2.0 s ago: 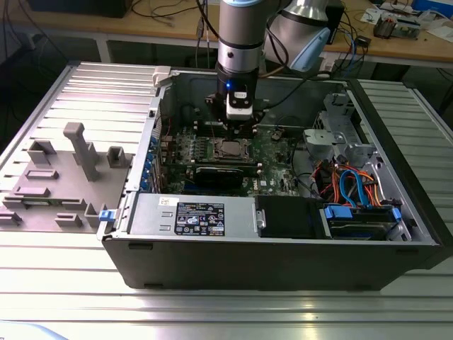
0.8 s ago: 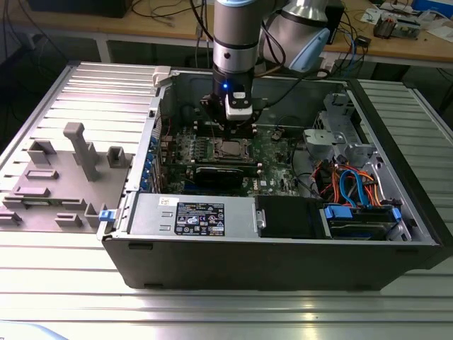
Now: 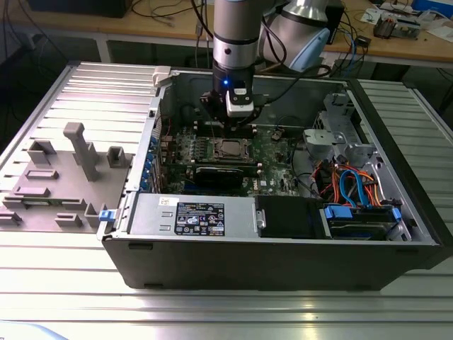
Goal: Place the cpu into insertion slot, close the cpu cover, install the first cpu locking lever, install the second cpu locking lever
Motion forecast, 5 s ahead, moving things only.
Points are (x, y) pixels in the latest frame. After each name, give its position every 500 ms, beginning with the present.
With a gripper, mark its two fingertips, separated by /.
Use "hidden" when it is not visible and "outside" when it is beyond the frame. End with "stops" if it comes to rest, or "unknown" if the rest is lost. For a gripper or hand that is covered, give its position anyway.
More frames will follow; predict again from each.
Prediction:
gripper: (228, 136)/(228, 136) (228, 135)/(228, 135) (228, 135)/(228, 135) (228, 135)/(227, 135) (224, 135)/(224, 135) (217, 135)/(216, 135) (212, 135)/(212, 135) (206, 134)/(206, 134) (206, 131)/(205, 131) stops

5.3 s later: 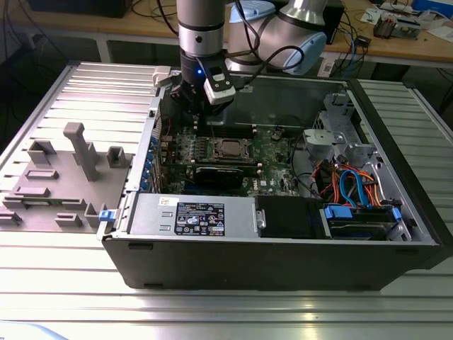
gripper: (203, 128)/(202, 128) (203, 125)/(203, 125) (203, 124)/(203, 124) (204, 121)/(204, 121) (209, 122)/(208, 122) stops

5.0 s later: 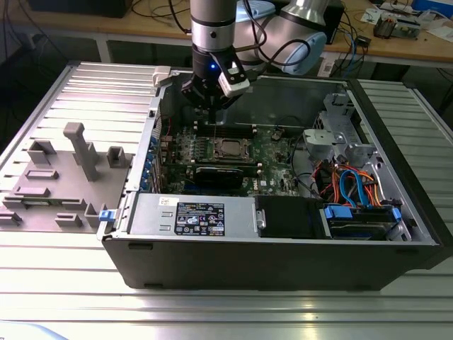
metal cpu locking lever: (215, 134) (215, 134) (220, 134) (227, 134) stops

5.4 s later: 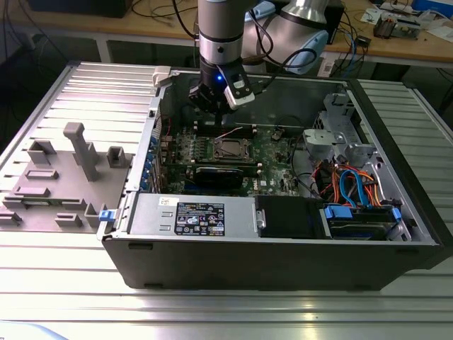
gripper: (218, 124)/(218, 124) (219, 124)/(219, 124) (219, 125)/(219, 125) (219, 125)/(219, 125) (220, 125)/(220, 125) (222, 127)/(222, 127) (226, 127)/(225, 127) (227, 128)/(227, 128) (230, 128)/(229, 128) (232, 129)/(232, 129) (234, 130)/(234, 130)

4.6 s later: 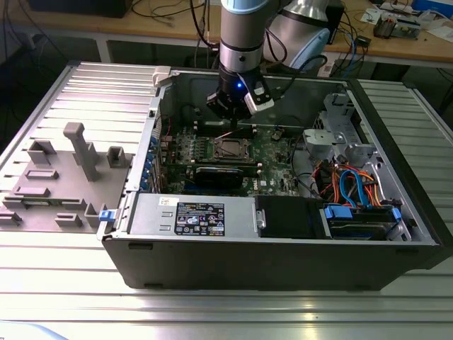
gripper: (233, 130)/(232, 130) (235, 131)/(234, 131) (236, 132)/(235, 132) (237, 133)/(236, 133) (237, 135)/(237, 135) (237, 136)/(237, 136) stops

